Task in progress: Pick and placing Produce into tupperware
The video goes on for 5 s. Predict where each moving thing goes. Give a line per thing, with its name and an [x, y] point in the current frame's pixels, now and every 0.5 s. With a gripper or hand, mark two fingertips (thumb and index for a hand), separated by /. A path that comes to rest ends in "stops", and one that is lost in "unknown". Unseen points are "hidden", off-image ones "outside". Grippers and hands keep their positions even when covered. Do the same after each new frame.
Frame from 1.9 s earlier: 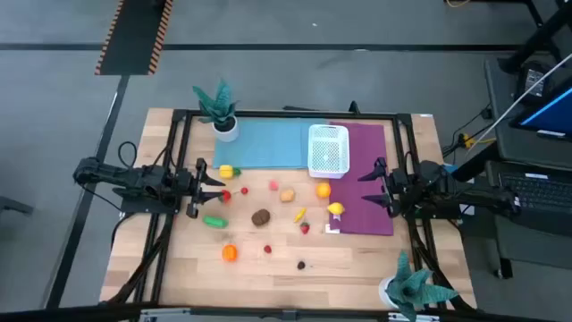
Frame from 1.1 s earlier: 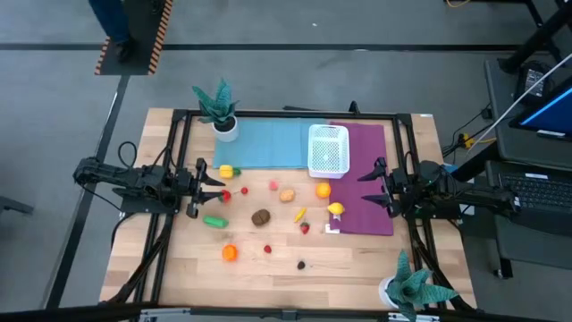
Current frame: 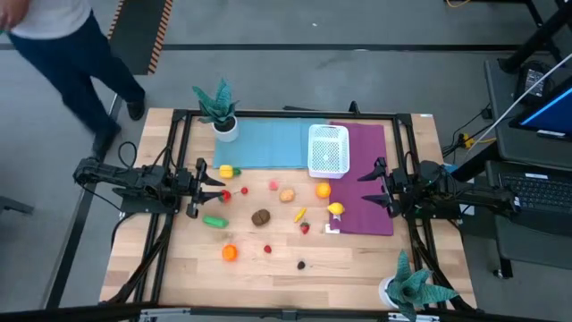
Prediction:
human hand: [3, 26]/[10, 29] [1, 88]/[4, 94] outside outside outside outside outside outside outside outside outside
robot's right gripper: [363, 197]/[358, 181] [363, 197]/[358, 181] [363, 197]/[358, 181] [362, 196]/[358, 180] [362, 196]/[358, 180] [362, 196]/[358, 180] [362, 195]/[358, 179] [361, 193]/[358, 177] [361, 190]/[359, 174] [361, 190]/[359, 174] [361, 184]/[360, 168]

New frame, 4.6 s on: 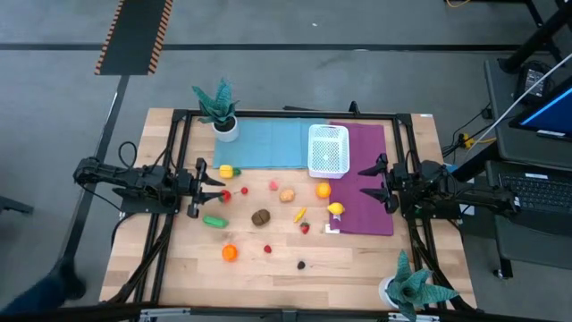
robot's left gripper: [226, 186]/[225, 194] [226, 177]/[226, 185] [237, 174]/[237, 181] [249, 176]/[249, 184] stops
robot's right gripper: [361, 190]/[359, 174] [360, 183]/[359, 167] [354, 181]/[354, 164] [345, 189]/[343, 172] [340, 200]/[338, 184] [339, 211]/[338, 196] [336, 214]/[336, 200] [335, 216]/[335, 202] [334, 215]/[334, 202] [335, 214]/[335, 203] [327, 212]/[328, 201]

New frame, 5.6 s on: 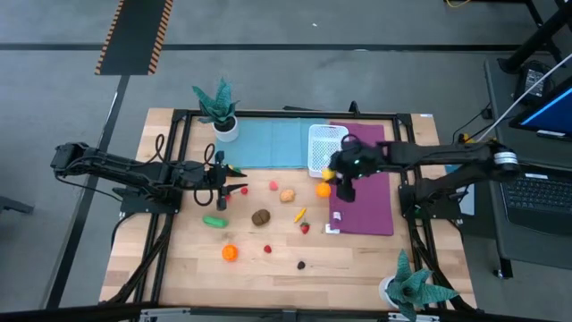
yellow toy lemon: [329, 174] [334, 165] [338, 156] [337, 144] [334, 139] [332, 137] stops
robot's left gripper: [247, 177]/[248, 184] [248, 176]/[248, 183] [248, 170]/[249, 177] [243, 153]/[246, 160] stops
robot's right gripper: [327, 181]/[329, 170] [330, 173]/[332, 161] [331, 165]/[334, 154] [333, 146]/[340, 138] [328, 142]/[336, 133] stops

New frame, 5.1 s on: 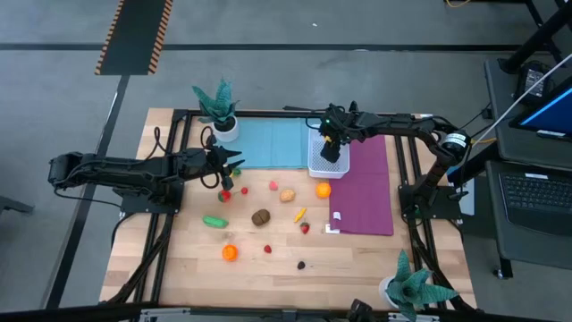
robot's left gripper: [242, 153]/[245, 160] [242, 153]/[245, 160] [242, 153]/[245, 160] [243, 155]/[245, 162] [237, 160]/[238, 167] [232, 170]/[232, 177] [232, 170]/[232, 177] [229, 161]/[231, 176] [231, 162]/[234, 178] [230, 157]/[235, 172] [227, 160]/[231, 174]
robot's right gripper: [328, 146]/[333, 136] [325, 143]/[332, 135] [326, 145]/[332, 136] [318, 145]/[324, 135] [318, 150]/[323, 138] [316, 165]/[319, 153] stops

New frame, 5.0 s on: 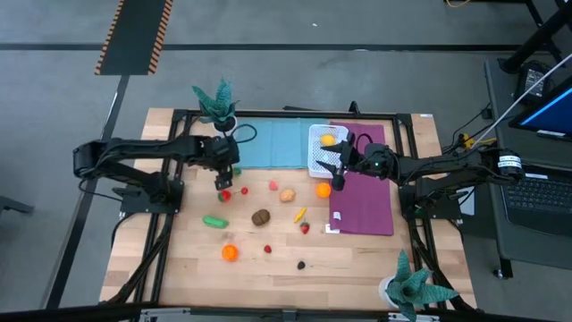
toy pineapple: [229, 172] [229, 172] [229, 172] [229, 172] [229, 172] [229, 172] [230, 172] [236, 164] [251, 156] [256, 158] [252, 165]
robot's left gripper: [227, 160]/[231, 174] [227, 159]/[230, 174] [227, 159]/[230, 174] [225, 164]/[227, 179] [225, 165]/[228, 180] [226, 167]/[228, 178] [226, 168]/[228, 176] [231, 163]/[233, 171] [253, 153]/[255, 162] [261, 155]/[261, 165] [259, 163]/[258, 173]
robot's right gripper: [316, 161]/[320, 149] [316, 161]/[320, 149] [316, 161]/[320, 149] [317, 161]/[320, 148] [317, 161]/[320, 148] [317, 161]/[320, 148] [316, 161]/[320, 148] [317, 161]/[321, 149] [318, 163]/[321, 151] [317, 167]/[319, 154] [316, 175]/[317, 161]

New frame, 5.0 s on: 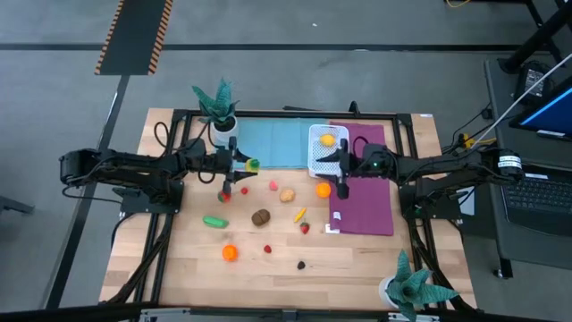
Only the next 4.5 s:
toy pineapple: [252, 165] [259, 166] [265, 166] [267, 166] [269, 166] [271, 166] [271, 166] [274, 166] [284, 160] [297, 153]
robot's left gripper: [259, 163]/[258, 173] [264, 165]/[263, 175] [274, 164]/[274, 174] [280, 163]/[280, 173] [280, 165]/[280, 174] [280, 165]/[280, 174] [280, 164]/[279, 176] [274, 161]/[272, 174] [265, 164]/[264, 176] [265, 164]/[263, 176]
robot's right gripper: [316, 175]/[317, 161] [308, 171]/[309, 157] [287, 170]/[288, 156] [278, 173]/[277, 159] [272, 172]/[271, 160] [272, 169]/[271, 163] [272, 171]/[271, 165] [276, 167]/[275, 160] [283, 161]/[282, 155] [293, 153]/[294, 147]

